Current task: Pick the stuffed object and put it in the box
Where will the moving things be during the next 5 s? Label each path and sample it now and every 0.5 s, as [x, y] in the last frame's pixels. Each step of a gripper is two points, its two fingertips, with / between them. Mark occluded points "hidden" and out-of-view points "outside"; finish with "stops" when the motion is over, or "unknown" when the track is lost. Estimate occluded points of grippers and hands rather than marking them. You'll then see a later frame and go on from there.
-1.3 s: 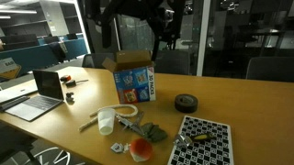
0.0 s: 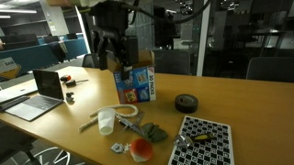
red and white plush radish with green leaves: [146, 143] [146, 143] [146, 143] [146, 143] [145, 144] [146, 140] [153, 112] [159, 63] [153, 34] [141, 43] [135, 53]
gripper: [124, 80]/[105, 70] [120, 106]/[110, 95] [128, 134]/[116, 122] [143, 153]/[128, 140] [147, 158]/[133, 147] [141, 154]/[136, 150] [148, 119]/[145, 118] [157, 59]/[154, 59] [149, 32]/[146, 32] [137, 44]/[136, 43] [131, 55]/[129, 53]

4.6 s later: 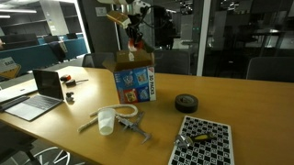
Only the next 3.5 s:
red and white plush radish with green leaves: [138, 46] [134, 55] hidden hidden hidden hidden hidden hidden
gripper: [136, 47]/[134, 46] [130, 57]/[128, 55] [131, 62]/[124, 56] [130, 59]/[121, 53] [134, 41]/[119, 40] [137, 23]/[118, 26] [125, 41]/[102, 44] [102, 54]/[78, 52]

